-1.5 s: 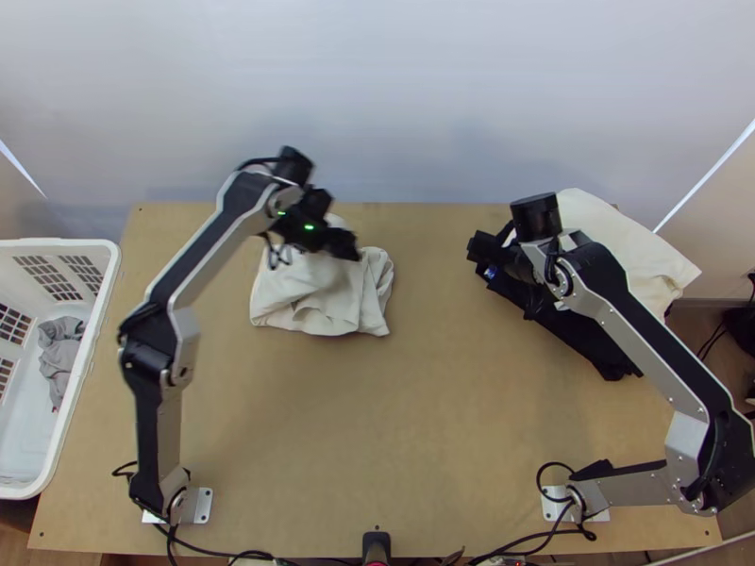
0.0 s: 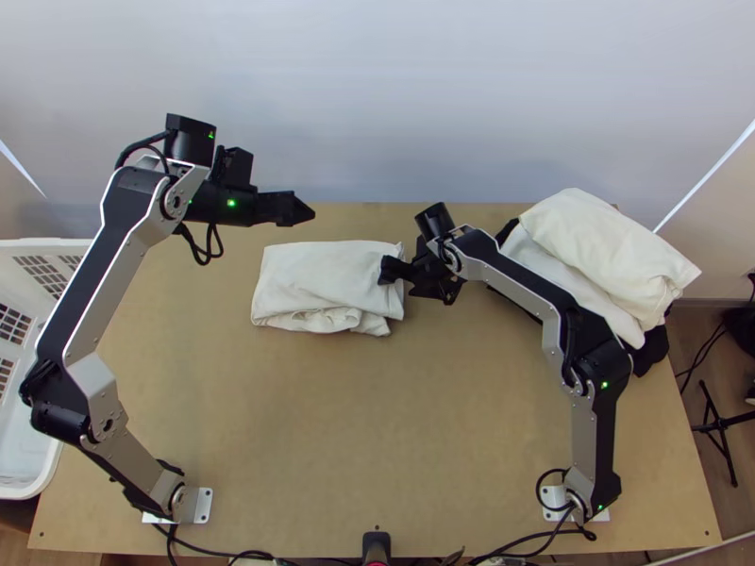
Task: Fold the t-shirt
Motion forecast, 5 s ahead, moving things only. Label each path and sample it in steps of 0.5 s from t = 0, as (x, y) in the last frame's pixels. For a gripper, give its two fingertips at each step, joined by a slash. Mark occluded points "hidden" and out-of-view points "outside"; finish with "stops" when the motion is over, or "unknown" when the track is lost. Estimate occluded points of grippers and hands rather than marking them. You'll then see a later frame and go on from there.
cream t-shirt: (328, 285) (337, 275) (347, 264) (369, 247) (454, 195) (562, 133) (590, 163) (601, 194) (603, 219) (605, 239) (606, 239)
robot's left gripper: (283, 217)/(316, 217) (267, 218)/(300, 216) (240, 221)/(273, 218) (237, 220)/(270, 216) (233, 224)/(266, 219) (229, 227)/(262, 223) (229, 226)/(263, 222) (227, 226)/(261, 222) (224, 228)/(257, 224) (227, 229)/(260, 225) (224, 218)/(257, 213)
robot's right gripper: (376, 282)/(410, 294) (346, 290)/(379, 298) (335, 284)/(341, 285) (375, 233)/(381, 235) (453, 172)/(458, 175) (597, 89)/(601, 93) (619, 131)/(623, 134) (622, 165)/(626, 167) (637, 207)/(643, 211) (693, 229)/(734, 244) (728, 154)/outside

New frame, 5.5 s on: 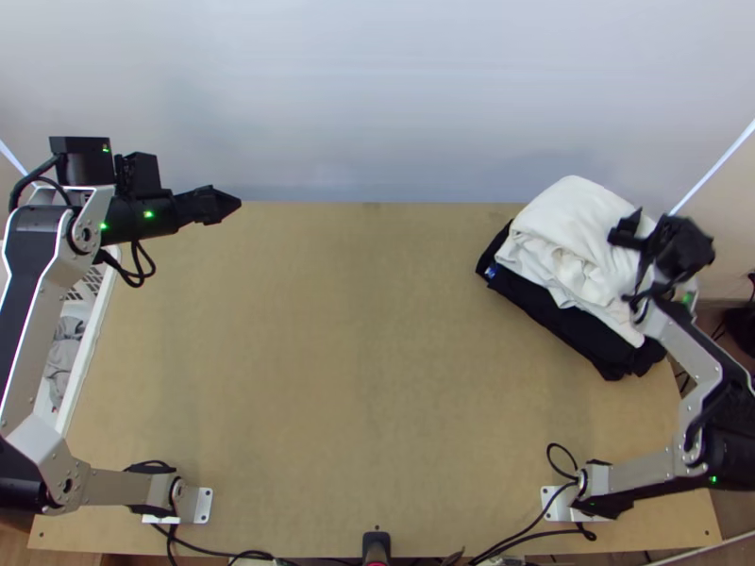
cream t-shirt: (605, 241) (588, 253) (586, 254) (599, 244) (599, 247) (594, 254) stops
robot's left gripper: (209, 211)/(242, 204) (214, 228)/(247, 220) (210, 228)/(243, 221) (206, 225)/(240, 218) (192, 224)/(227, 217) (188, 249)/(225, 243) (164, 238)/(203, 231) (77, 221)/(132, 213) (28, 295)/(97, 284) (85, 325)/(143, 317) (132, 343)/(176, 335)
robot's right gripper: (634, 209)/(683, 218) (608, 251)/(653, 262) (602, 254)/(648, 260) (656, 168)/(712, 178) (586, 147)/(636, 155) (558, 192)/(599, 202) (602, 141)/(655, 153) outside (659, 314)/(740, 310) (542, 336)/(595, 321) (515, 351)/(561, 336)

